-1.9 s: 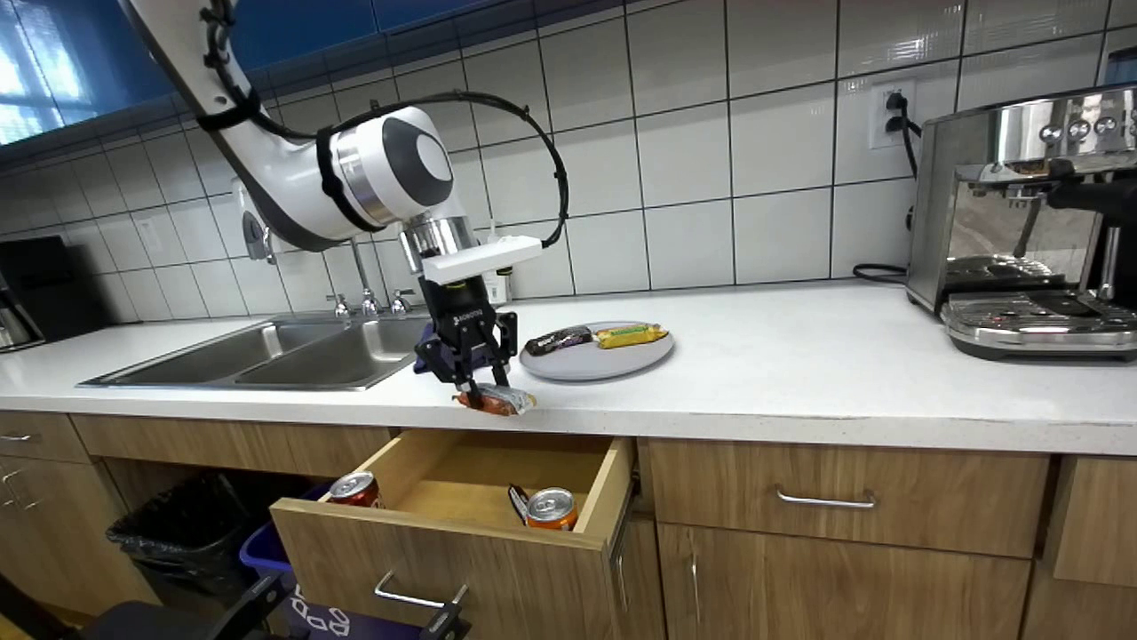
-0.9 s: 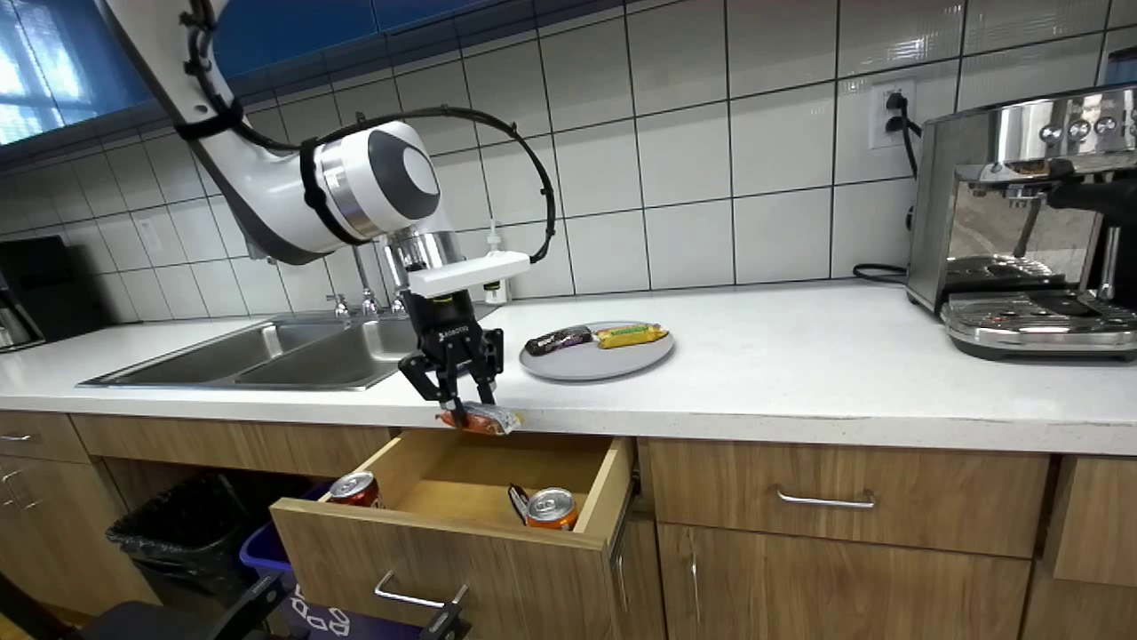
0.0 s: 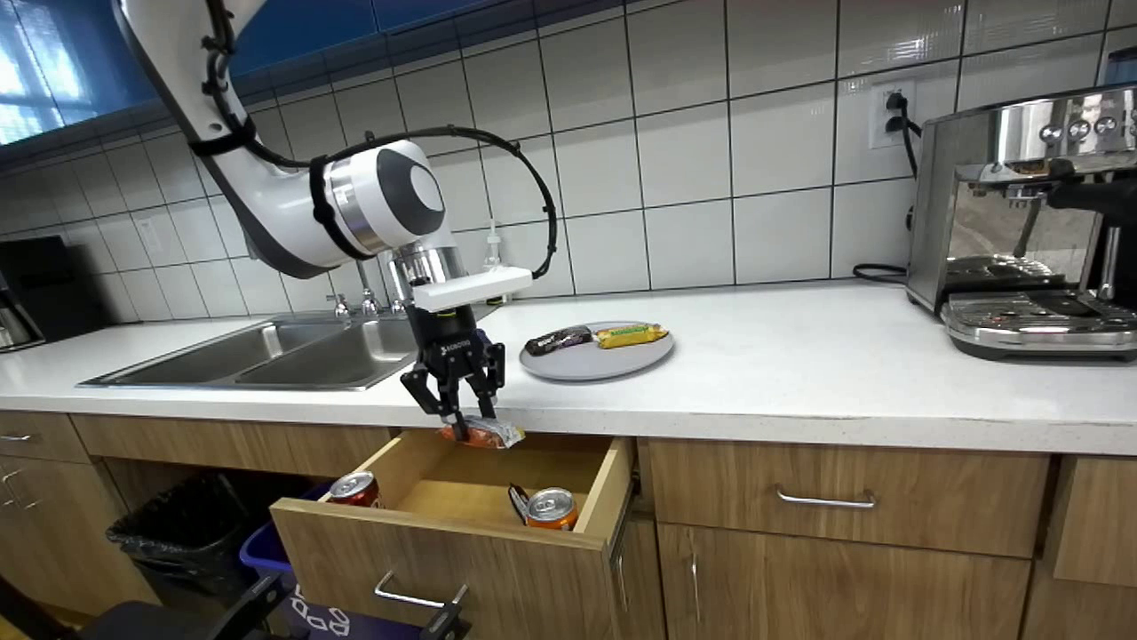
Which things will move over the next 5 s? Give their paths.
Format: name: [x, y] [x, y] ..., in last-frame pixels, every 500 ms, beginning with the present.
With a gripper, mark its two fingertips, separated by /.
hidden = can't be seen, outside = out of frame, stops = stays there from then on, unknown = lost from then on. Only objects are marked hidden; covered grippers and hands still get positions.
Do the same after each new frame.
orange and silver snack packet: [481, 432] [495, 462] [508, 492] [517, 512] stops
gripper: [490, 427]/[466, 439] [500, 416]/[459, 436] [508, 393]/[457, 419] [517, 362]/[470, 387] [534, 326]/[488, 352] [550, 321]/[504, 343] [563, 325]/[517, 340] [572, 332]/[527, 342] [573, 336]/[529, 343] [580, 337]/[536, 341] [585, 337]/[541, 341]

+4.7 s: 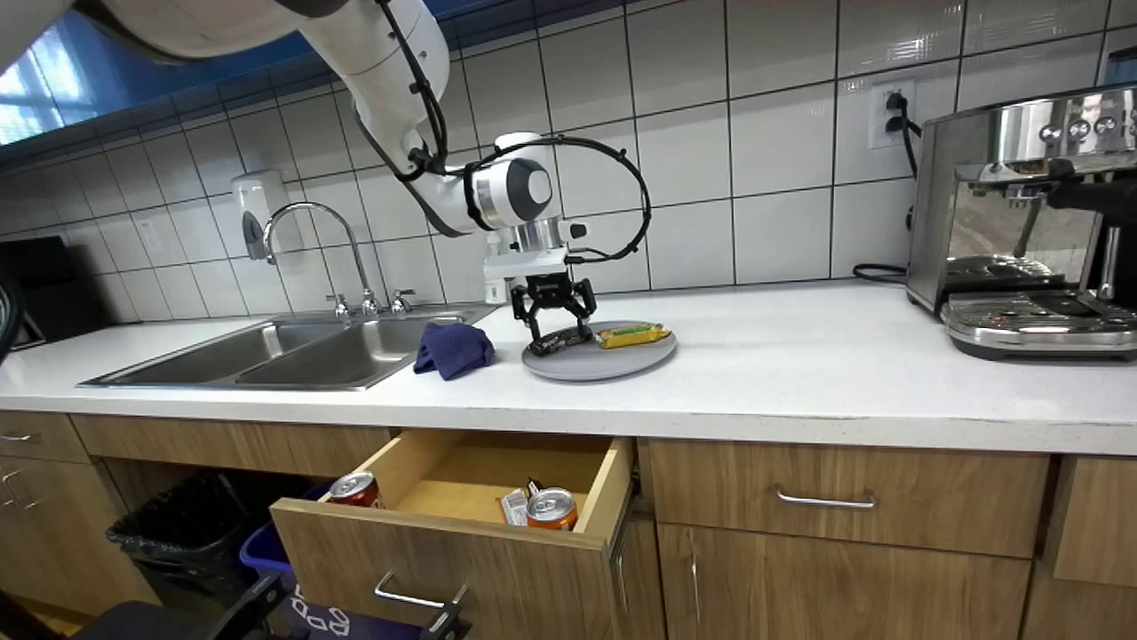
dark brown candy bar: [561, 340] [562, 340] [563, 341] [565, 341] [558, 336] [548, 331] [536, 337] [520, 352] [502, 369] [494, 386] [490, 403]
gripper: [583, 337]/[539, 341] [586, 339]/[541, 342] [578, 349]/[552, 350] [571, 349]/[563, 349] [565, 345]/[558, 345] [554, 337]/[546, 338] [542, 344]/[534, 345] [529, 356]/[520, 357] [510, 375]/[500, 378] [499, 402]/[488, 406] [494, 423]/[482, 429]

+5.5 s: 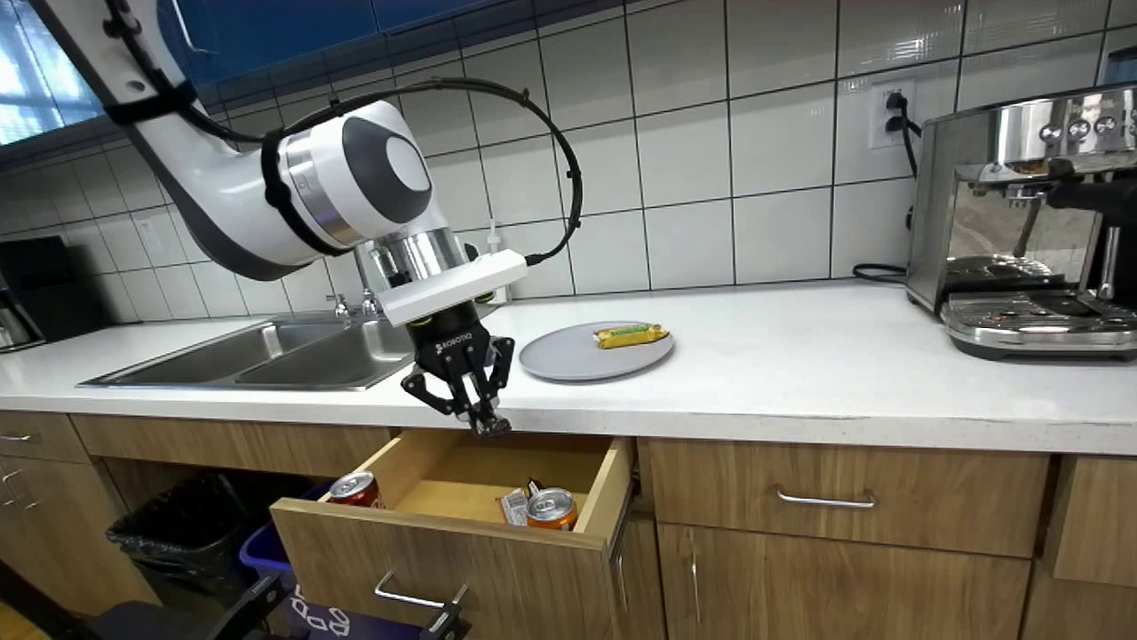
dark brown candy bar: [487, 420] [487, 424] [488, 426] [492, 432] [494, 436] [504, 479] [472, 518] stops
gripper: [493, 429]/[482, 435] [489, 434]/[479, 440] [491, 433]/[482, 439] [497, 442]/[489, 447] [502, 441]/[494, 447] [508, 442]/[494, 451] [519, 422]/[477, 451] [517, 395]/[468, 430] [521, 366]/[470, 399] [540, 329]/[490, 358] [568, 312]/[518, 336]

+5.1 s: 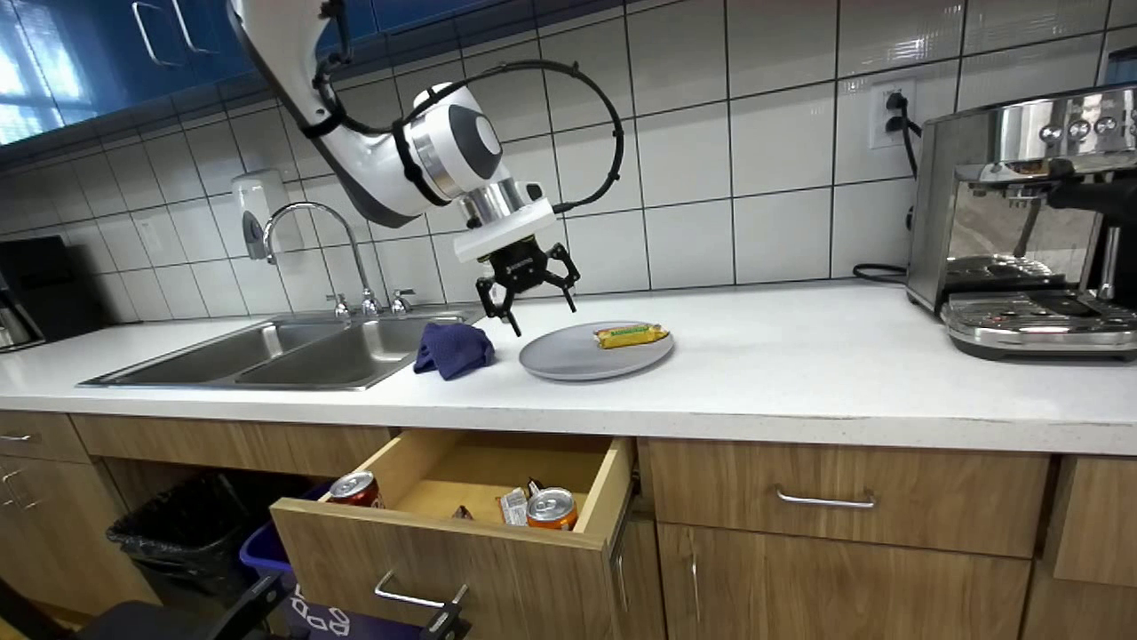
yellow and green snack bar: [631, 336] [631, 336] [631, 336] [631, 336] [631, 336] [631, 336] [630, 336] [629, 336] [623, 330] [617, 321] [602, 320]
gripper: [572, 311]/[522, 335] [592, 314]/[545, 327] [609, 322]/[567, 327] [620, 332]/[584, 330] [629, 336]/[596, 331] [636, 336]/[604, 331] [640, 338]/[608, 333] [637, 343]/[615, 340] [631, 341]/[617, 338] [625, 329]/[610, 327] [611, 328]/[595, 326]

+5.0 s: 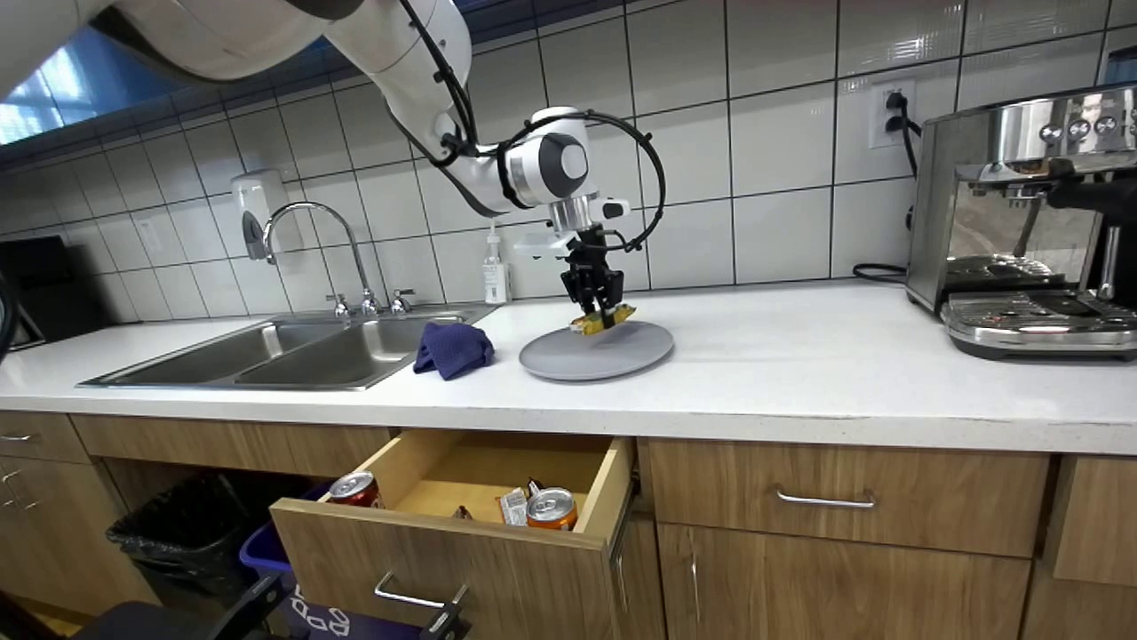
yellow and green snack bar: [602, 320] [587, 330] [570, 336] [553, 341] [536, 348] [519, 358] [502, 368] [489, 386] [478, 405] [472, 411] [469, 422]
gripper: [611, 328]/[595, 326] [597, 336]/[579, 337] [585, 345]/[566, 347] [569, 348]/[548, 350] [547, 352]/[526, 354] [528, 360]/[506, 362] [518, 371]/[492, 376] [507, 394]/[478, 404] [499, 405]/[469, 419] [490, 409]/[461, 425] [485, 420]/[457, 436]

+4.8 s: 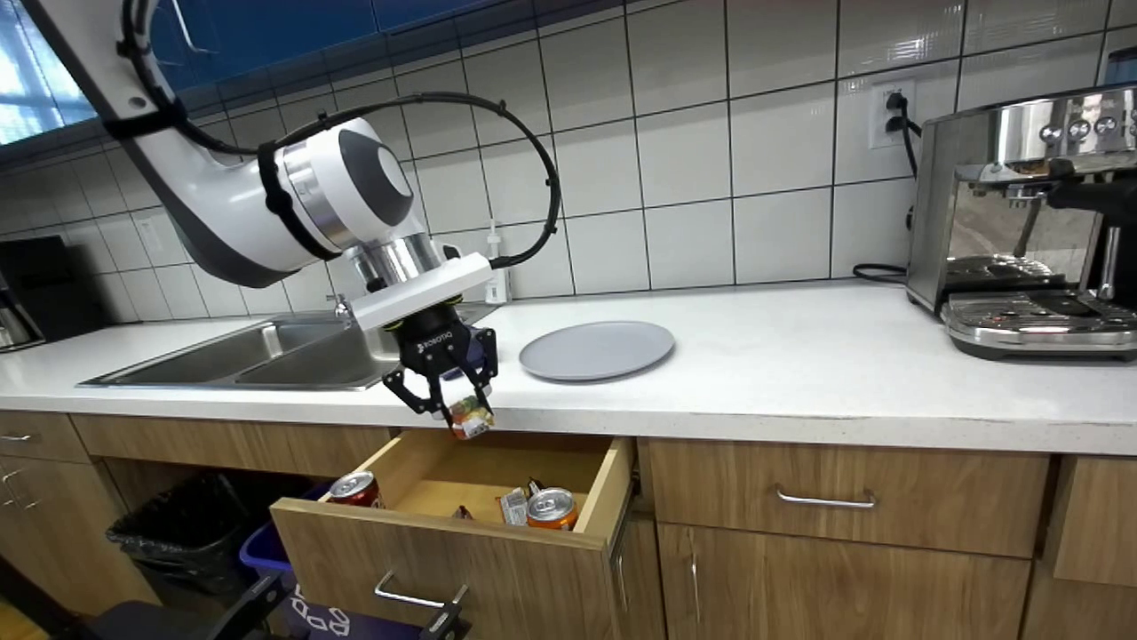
yellow and green snack bar: [469, 418] [469, 428] [473, 436] [478, 441] [482, 473] [486, 504] stops
gripper: [486, 416]/[458, 432] [485, 426]/[458, 442] [489, 435]/[462, 451] [493, 437]/[465, 454] [505, 418]/[449, 452] [507, 414]/[451, 448] [514, 408]/[453, 439] [515, 406]/[446, 432] [516, 402]/[445, 427] [512, 409]/[439, 432] [477, 442]/[401, 459]

